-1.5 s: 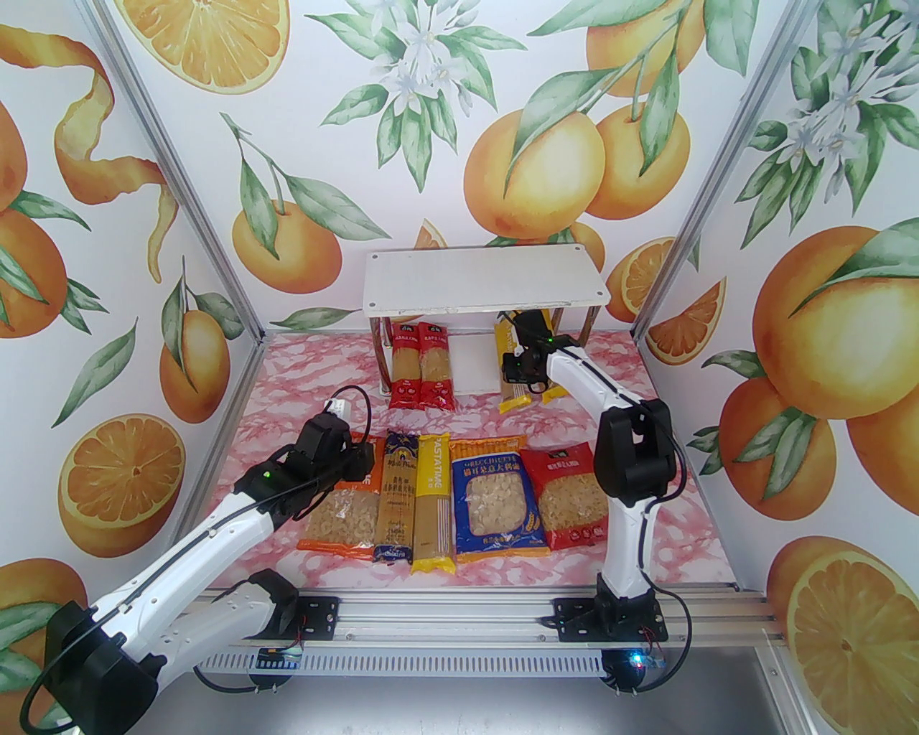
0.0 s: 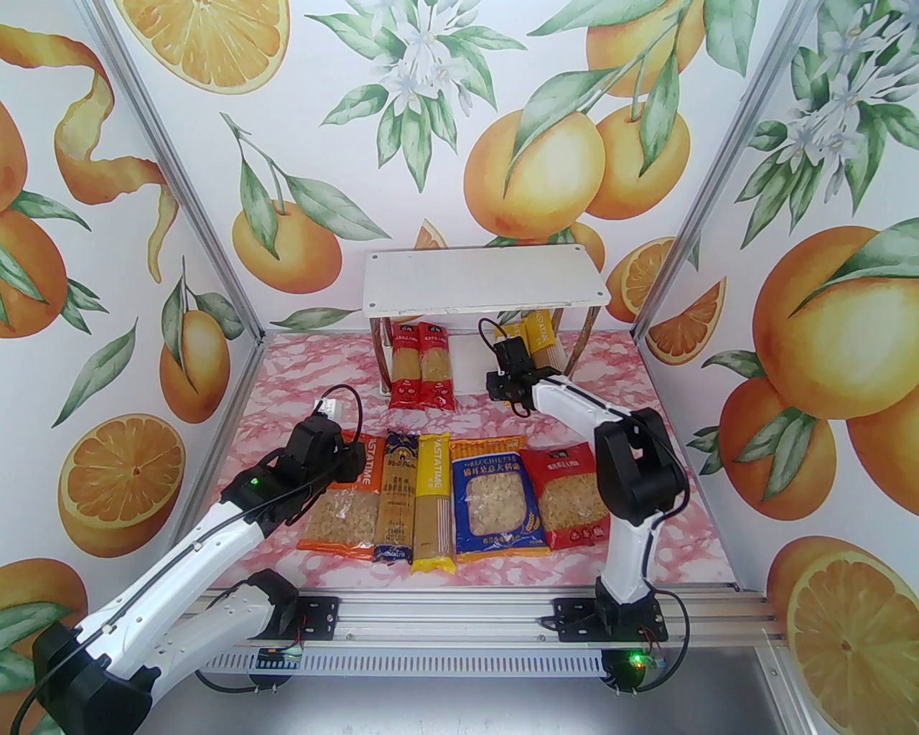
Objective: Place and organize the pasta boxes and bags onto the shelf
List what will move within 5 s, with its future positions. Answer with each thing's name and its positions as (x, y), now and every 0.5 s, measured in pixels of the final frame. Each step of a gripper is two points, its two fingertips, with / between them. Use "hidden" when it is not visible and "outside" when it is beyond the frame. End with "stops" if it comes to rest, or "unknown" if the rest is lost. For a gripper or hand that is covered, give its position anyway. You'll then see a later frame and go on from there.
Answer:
right gripper: (490, 386)/(503, 386) (489, 378)/(501, 378) (488, 371)/(500, 371) (480, 395)/(496, 395) (471, 427)/(490, 427) (461, 459)/(485, 459) (422, 513)/(455, 513) (411, 526)/(449, 526) (409, 529)/(450, 529) (409, 528)/(448, 528) (423, 524)/(449, 524)

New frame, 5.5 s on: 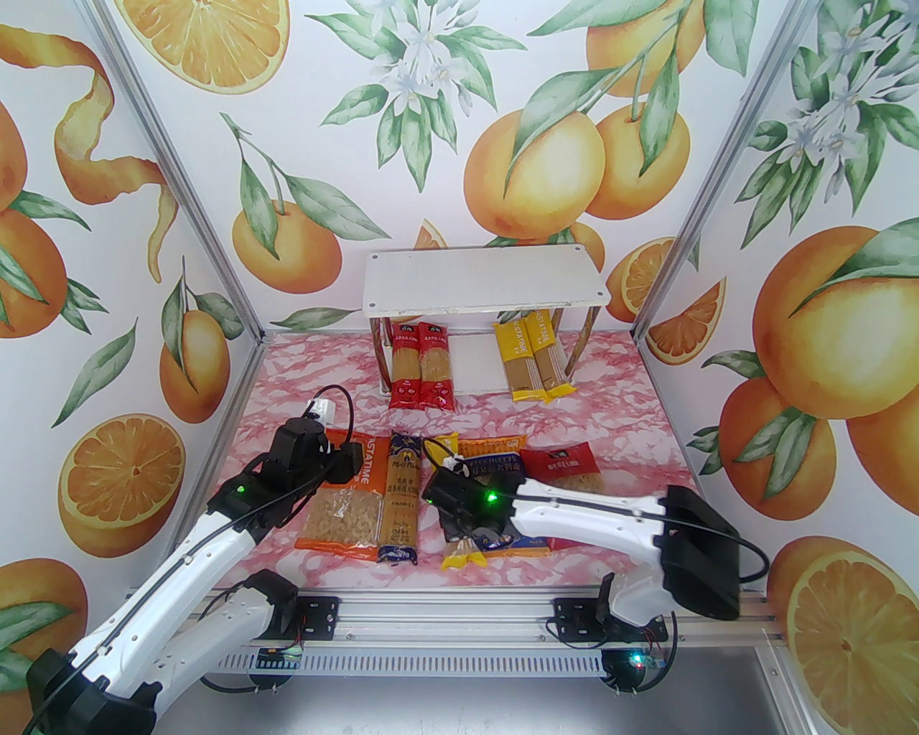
yellow spaghetti bag: (452, 500) (470, 454) (488, 409) (496, 377) (492, 364) (491, 357) stops
left gripper: (346, 459)/(360, 462) (348, 454)/(363, 457) (350, 448)/(365, 451) (351, 443)/(366, 446) (351, 439)/(365, 442) (351, 438)/(366, 441) (352, 438)/(366, 441) (350, 439)/(364, 442) (348, 439)/(362, 442) (345, 439)/(359, 442) (342, 452)/(357, 455)
right gripper: (445, 528)/(471, 525) (463, 478)/(488, 475) (482, 427)/(505, 425) (490, 391)/(513, 389) (483, 376)/(505, 375) (481, 368)/(503, 366) (485, 365)/(507, 364) (485, 366)/(508, 365) (489, 368)/(509, 367) (498, 370)/(513, 370) (497, 377)/(512, 377)

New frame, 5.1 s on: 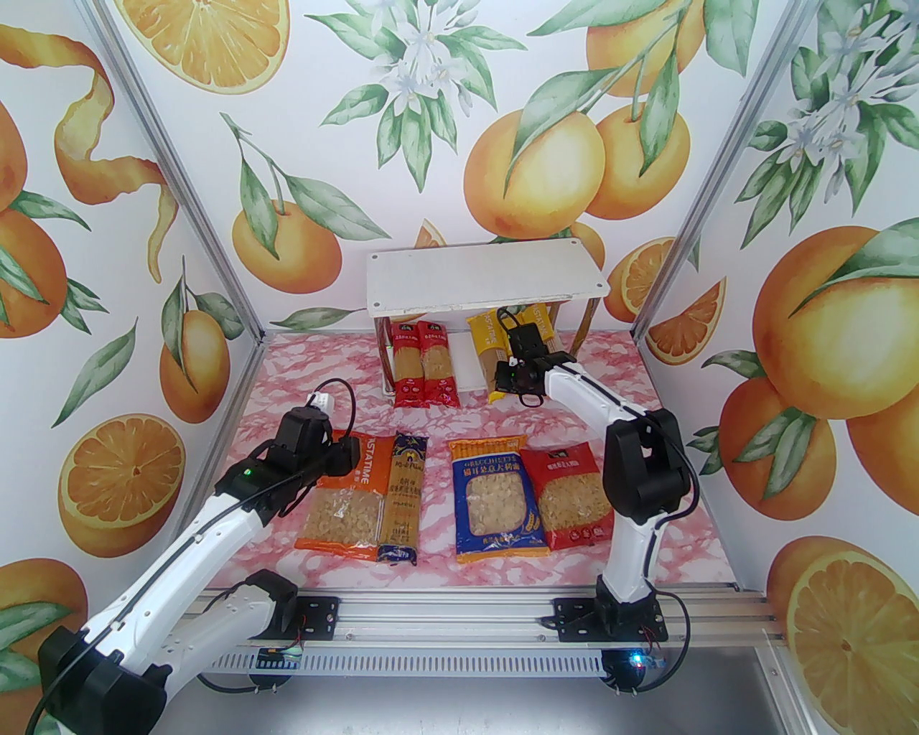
left gripper: (342, 455)/(356, 458) (343, 468)/(359, 471) (363, 503)/(391, 505) (375, 512)/(407, 514) (383, 514)/(417, 516) (389, 517)/(426, 518) (390, 514)/(426, 517) (363, 504)/(394, 512) (369, 505)/(404, 514) (375, 507)/(413, 517) (380, 509)/(414, 519)
right gripper: (497, 379)/(511, 379) (487, 373)/(501, 373) (497, 416)/(513, 417) (504, 429)/(520, 431) (509, 433)/(525, 435) (517, 432)/(532, 434) (519, 432)/(533, 434) stops

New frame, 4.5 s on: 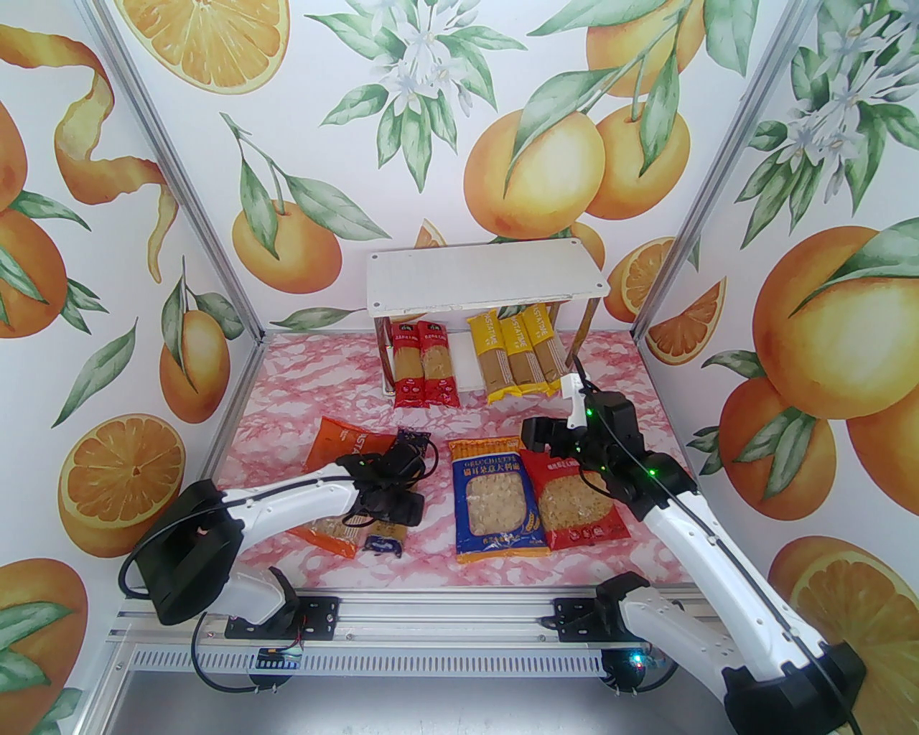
navy-ended spaghetti bag: (398, 492) (405, 495) (412, 498) (419, 501) (441, 452) (462, 402) (475, 365) stops
left gripper: (375, 507)/(414, 517) (380, 509)/(414, 519) (385, 512)/(414, 522) (391, 514)/(414, 524) (418, 463)/(442, 470) (446, 413)/(470, 415) (462, 378)/(486, 378) (459, 371)/(483, 371) (457, 371)/(482, 370) (455, 372)/(481, 370) (455, 368)/(488, 365)
right gripper: (524, 434)/(538, 435) (526, 434)/(540, 435) (527, 434)/(541, 436) (528, 435)/(543, 436) (524, 423)/(538, 425) (520, 412)/(534, 413) (516, 403)/(531, 405) (514, 399)/(529, 400) stops

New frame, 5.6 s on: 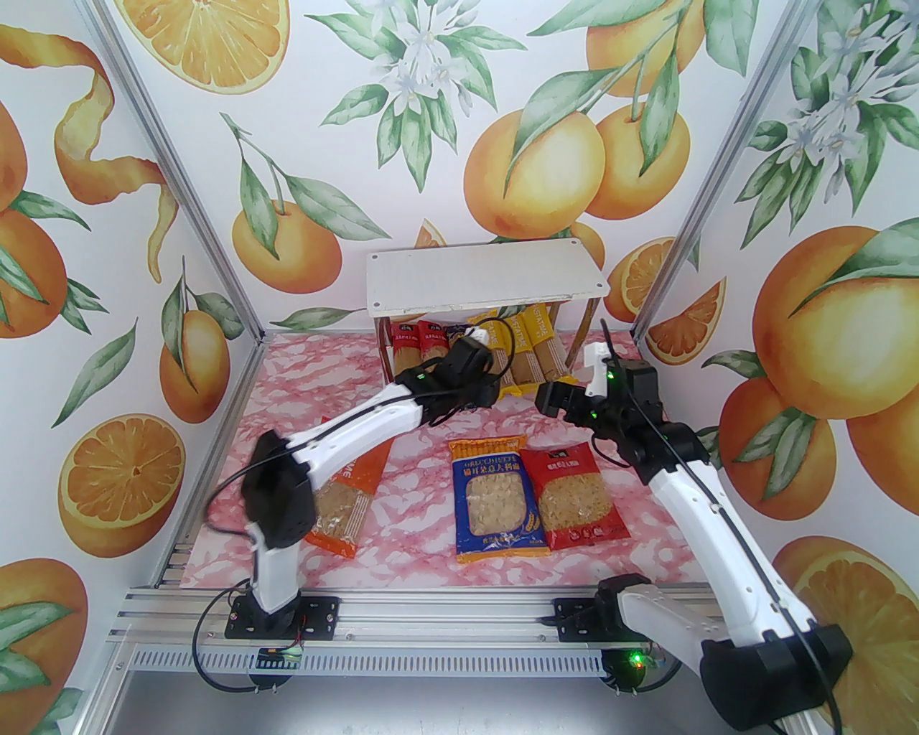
yellow spaghetti bag: (494, 356) (494, 356) (494, 356) (494, 356) (494, 356) (494, 356) (493, 357) (493, 359) (492, 365) (492, 374) (492, 375)
yellow spaghetti bag: (521, 355) (521, 355) (521, 355) (521, 355) (521, 355) (521, 355) (521, 356) (521, 359) (521, 365) (521, 374) (521, 376)
yellow spaghetti bag: (547, 347) (547, 347) (547, 347) (547, 347) (547, 347) (547, 347) (547, 349) (547, 352) (549, 358) (549, 368) (549, 370)
left gripper: (467, 393)/(494, 393) (388, 401)/(413, 399) (362, 386)/(383, 384) (370, 381)/(389, 378) (376, 378)/(395, 374) (380, 374)/(395, 370) (380, 373)/(393, 369) (379, 372)/(391, 369) (378, 377)/(388, 374) (374, 386)/(385, 383) (371, 384)/(385, 381)
right gripper: (538, 401)/(551, 392) (569, 387)/(581, 372) (571, 373)/(584, 357) (569, 363)/(583, 347) (569, 346)/(583, 331) (568, 339)/(581, 324) (569, 343)/(581, 329) (570, 349)/(581, 337) (572, 359)/(582, 348) stops

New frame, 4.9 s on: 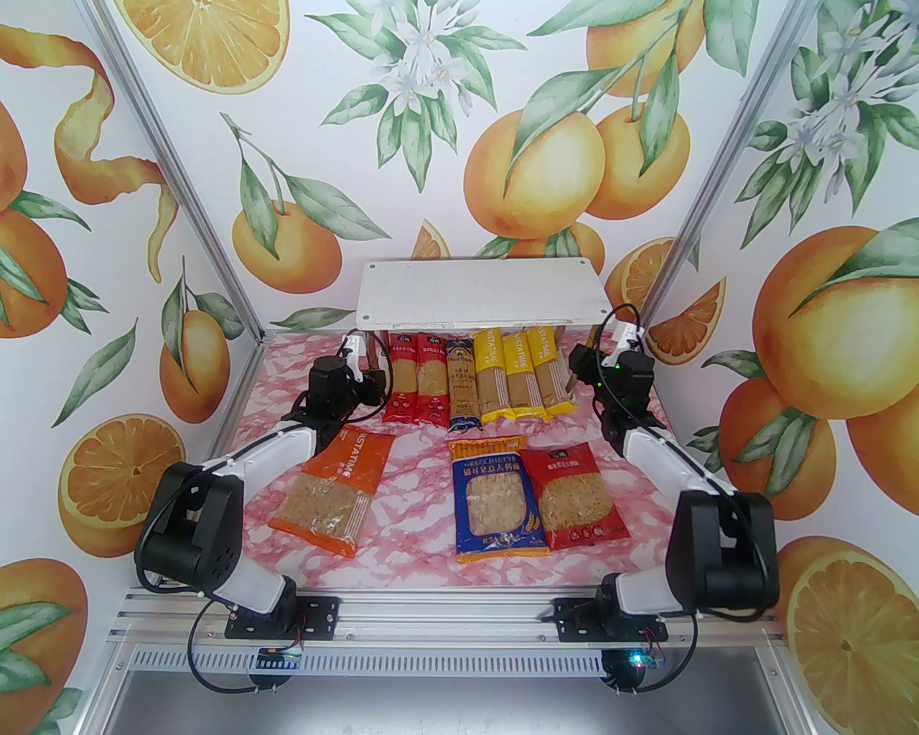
blue orecchiette bag: (497, 498) (497, 498) (497, 498) (497, 498) (497, 498) (497, 498) (498, 498) (499, 498) (510, 456) (528, 386) (507, 283)
left gripper: (372, 383)/(385, 380) (366, 386)/(386, 383) (340, 412)/(371, 410) (336, 436)/(368, 441) (346, 451)/(378, 454) (349, 452)/(381, 455) (350, 451)/(381, 454) (350, 450)/(382, 453) (353, 442)/(384, 444) (358, 429)/(386, 431) (359, 425)/(388, 426)
right gripper: (572, 365)/(583, 350) (576, 360)/(587, 342) (540, 403)/(554, 389) (481, 479)/(510, 479) (475, 494)/(511, 495) (478, 498)/(515, 499) (484, 501)/(514, 501) (490, 504)/(513, 503) (510, 468)/(529, 467) (540, 406)/(557, 404) (510, 307)/(527, 306)

